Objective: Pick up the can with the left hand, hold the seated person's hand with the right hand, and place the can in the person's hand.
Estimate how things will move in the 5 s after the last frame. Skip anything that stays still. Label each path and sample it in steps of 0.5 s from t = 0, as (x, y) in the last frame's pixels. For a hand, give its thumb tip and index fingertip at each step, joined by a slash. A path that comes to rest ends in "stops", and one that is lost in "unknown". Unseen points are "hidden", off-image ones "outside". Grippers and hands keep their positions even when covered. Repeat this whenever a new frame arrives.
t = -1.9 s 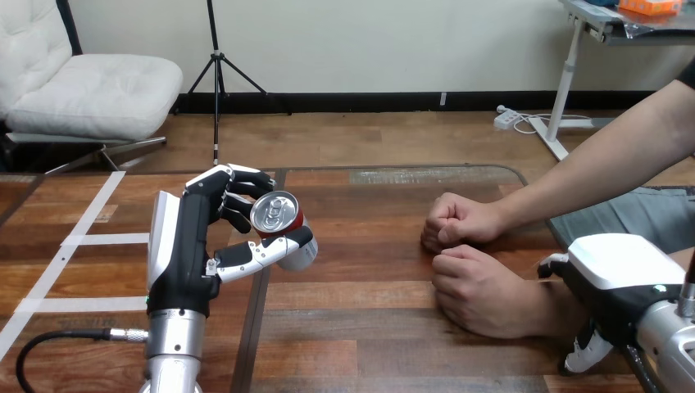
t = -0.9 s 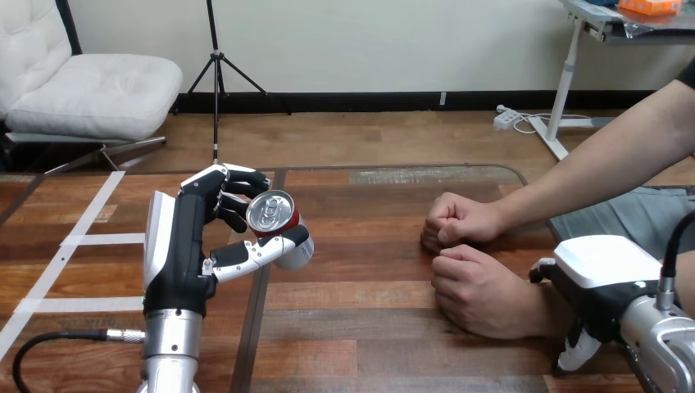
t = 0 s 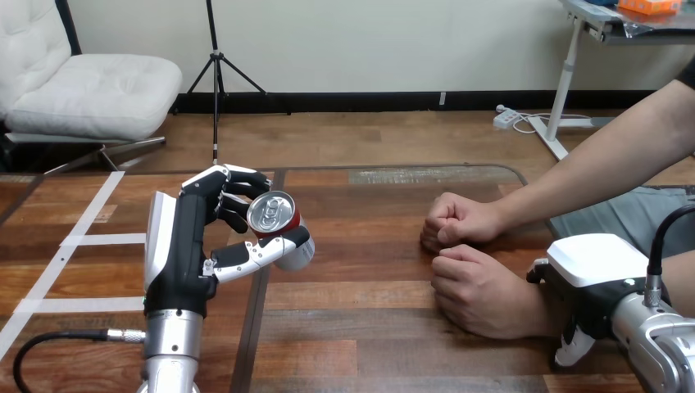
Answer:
right robot hand: (555, 362)/(531, 279) (553, 358)/(533, 281) (553, 355)/(536, 283) (552, 349)/(540, 286) (551, 346)/(542, 288) (550, 347)/(542, 288) (549, 348)/(543, 288) (547, 347)/(540, 287) (546, 345)/(540, 286) (544, 341)/(536, 282) (539, 329)/(532, 271)
human hand (nearer) on the left: (440, 252)/(445, 270) (440, 252)/(445, 270) (440, 252)/(445, 270) (440, 254)/(444, 272) (439, 255)/(442, 274) (438, 256)/(441, 275) (438, 256)/(440, 275) (437, 255)/(439, 275) (436, 255)/(437, 274) (432, 255)/(427, 273) (428, 254)/(423, 273)

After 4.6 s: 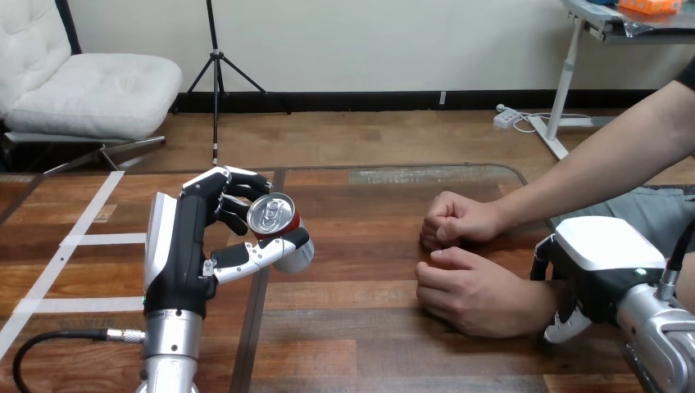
right robot hand: (544, 340)/(535, 281) (538, 326)/(532, 269) (531, 305)/(528, 248) (528, 290)/(526, 234) (524, 281)/(522, 223) (530, 288)/(524, 224) (537, 300)/(527, 229) (540, 318)/(527, 243) (544, 334)/(528, 261) (547, 342)/(529, 271) (550, 344)/(531, 277)

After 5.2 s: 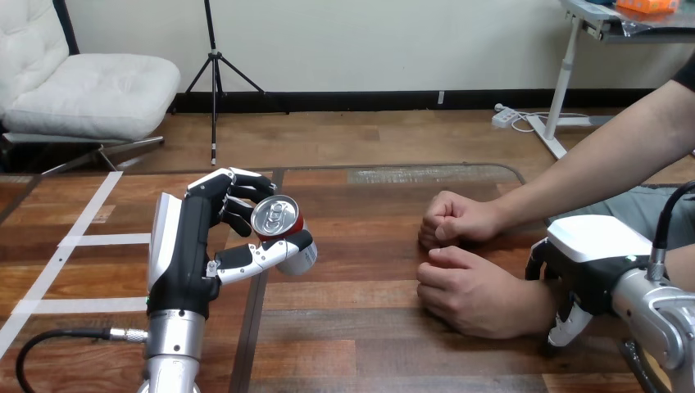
right robot hand: (551, 345)/(531, 279) (548, 342)/(532, 279) (546, 340)/(531, 278) (544, 339)/(531, 278) (541, 337)/(528, 277) stops

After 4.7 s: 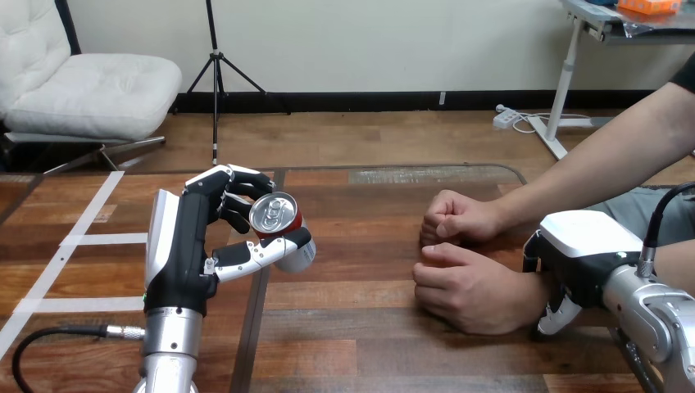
red and white drink can: (282, 232) (282, 232) (282, 232) (283, 232) (285, 232) (287, 233) (300, 235) (326, 240) (349, 239) (367, 228) (376, 224)
left robot hand: (308, 233)/(273, 185) (308, 233)/(273, 185) (308, 233)/(273, 185) (309, 233)/(273, 185) (311, 233)/(275, 184) (314, 234)/(278, 183) (325, 237)/(289, 185) (351, 244)/(318, 192) (376, 244)/(343, 190) (396, 233)/(363, 179) (405, 232)/(374, 175)
right robot hand: (538, 333)/(529, 274) (537, 332)/(528, 274) (536, 330)/(527, 272) (532, 320)/(523, 262) (527, 305)/(517, 244) (517, 290)/(505, 226) (510, 284)/(498, 216) (508, 284)/(496, 216) (506, 286)/(493, 217) (503, 286)/(488, 216) (499, 288)/(483, 216)
human hand (nearer) on the left: (422, 251)/(419, 269) (421, 251)/(419, 269) (419, 251)/(416, 268) (412, 247)/(407, 266) (401, 231)/(393, 254) (389, 213)/(379, 235) (381, 204)/(365, 232) (378, 206)/(356, 247) (379, 202)/(351, 269) (389, 205)/(333, 275) (393, 203)/(349, 256)

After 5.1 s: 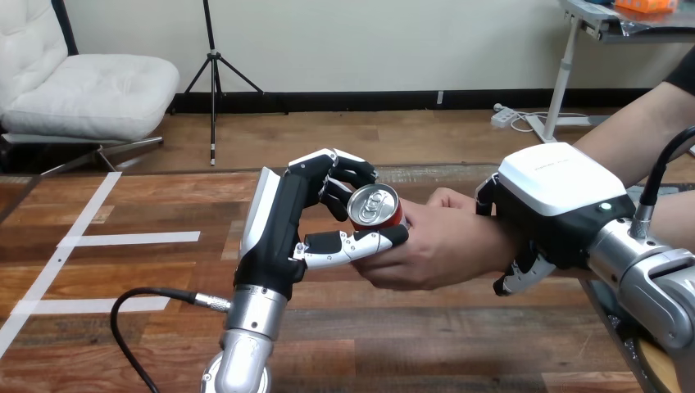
red and white drink can: (377, 224) (380, 224) (382, 224) (384, 225) (385, 225) (385, 226) (386, 227) (387, 229) (390, 230) (395, 231) (397, 214)
left robot hand: (406, 232)/(376, 175) (408, 233)/(379, 176) (411, 235)/(382, 176) (413, 236)/(385, 177) (413, 237)/(385, 176) (414, 237)/(386, 176) (414, 239)/(387, 176) (414, 242)/(389, 175) (407, 247)/(383, 170) (399, 254)/(376, 164) (372, 253)/(341, 168)
right robot hand: (498, 289)/(482, 216) (496, 288)/(479, 216) (499, 289)/(478, 216) (501, 291)/(476, 216) (501, 291)/(474, 214) (501, 291)/(471, 211) (500, 292)/(470, 210) (500, 293)/(469, 210) (496, 295)/(469, 206) (492, 296)/(469, 202) (466, 275)/(464, 181)
human hand (nearer) on the left: (393, 202)/(353, 252) (394, 202)/(353, 241) (396, 201)/(355, 240) (398, 200)/(356, 239) (398, 200)/(357, 239) (398, 201)/(357, 239) (399, 202)/(357, 240) (399, 203)/(357, 241) (402, 206)/(360, 240) (405, 210)/(363, 239) (406, 194)/(362, 218)

